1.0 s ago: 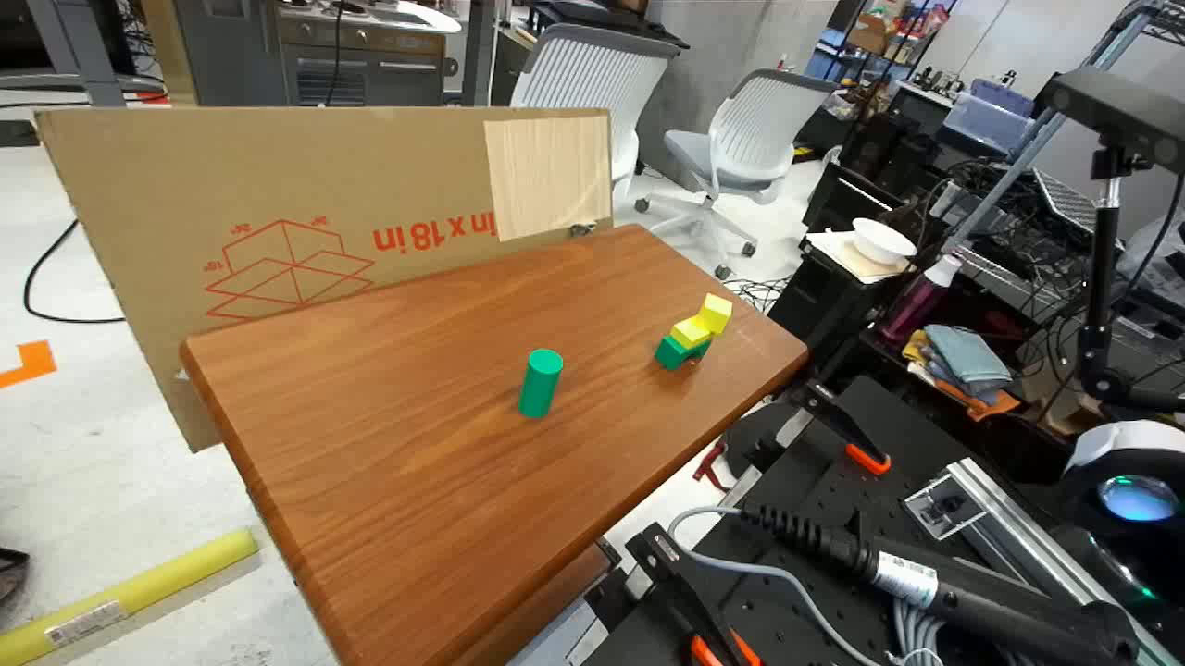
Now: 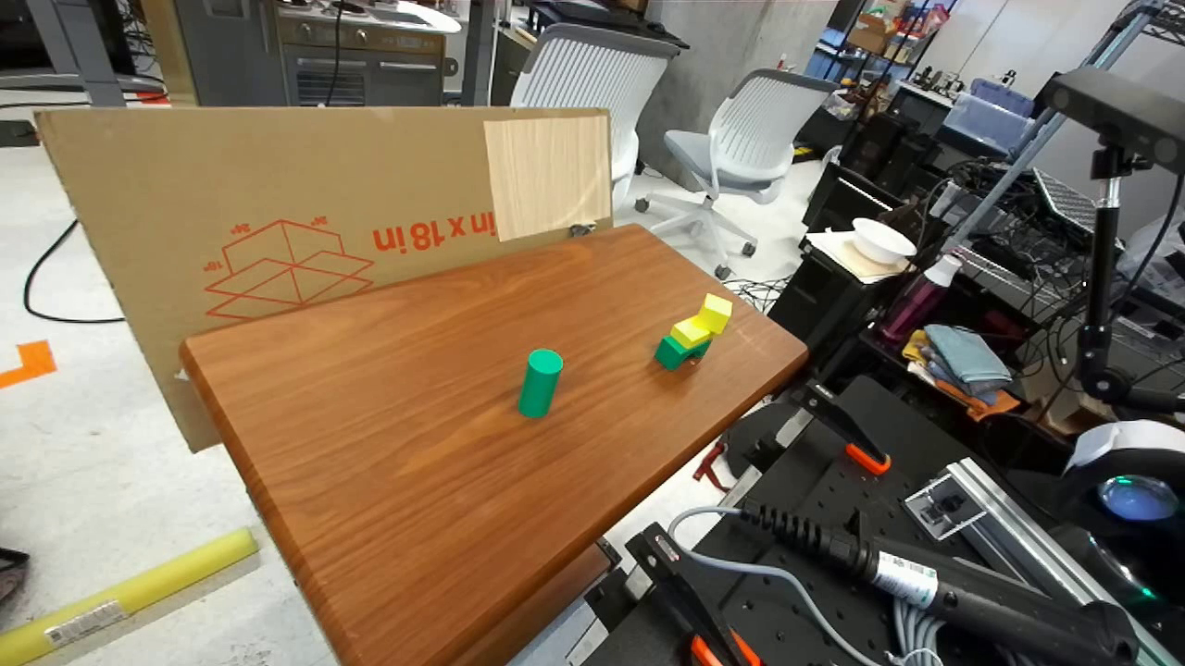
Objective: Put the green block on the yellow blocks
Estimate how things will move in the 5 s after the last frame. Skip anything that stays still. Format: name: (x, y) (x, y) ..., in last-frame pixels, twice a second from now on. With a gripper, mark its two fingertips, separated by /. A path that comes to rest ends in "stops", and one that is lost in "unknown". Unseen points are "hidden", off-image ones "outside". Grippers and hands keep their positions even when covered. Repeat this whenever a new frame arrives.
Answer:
green cylinder block: (541, 383) (541, 383) (541, 383) (541, 383) (541, 383) (542, 376) (547, 357) (551, 337) (603, 285) (691, 248) (720, 253)
gripper: outside outside (926, 124)/(902, 176) (733, 319)/(681, 374) (626, 357)/(565, 398) (571, 364)/(508, 403) (540, 379)/(500, 406) (537, 369)/(514, 383) (594, 275)/(572, 282) (689, 250)/(669, 254) (719, 258)/(699, 261)

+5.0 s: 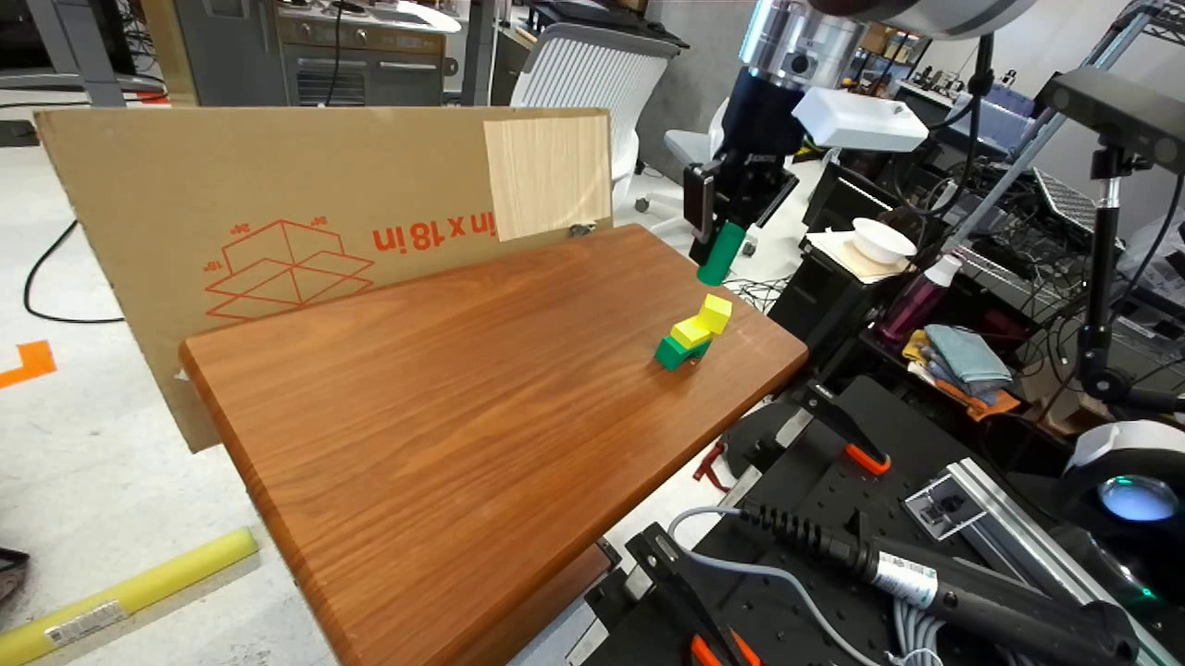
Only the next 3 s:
green cylinder block: (720, 253) (731, 278) stops
gripper: (719, 258)/(699, 261) (732, 280)/(711, 284) (732, 281)/(711, 283) (732, 279)/(711, 282) (733, 283)/(711, 286) (748, 275)/(695, 282) (745, 213)/(689, 226)

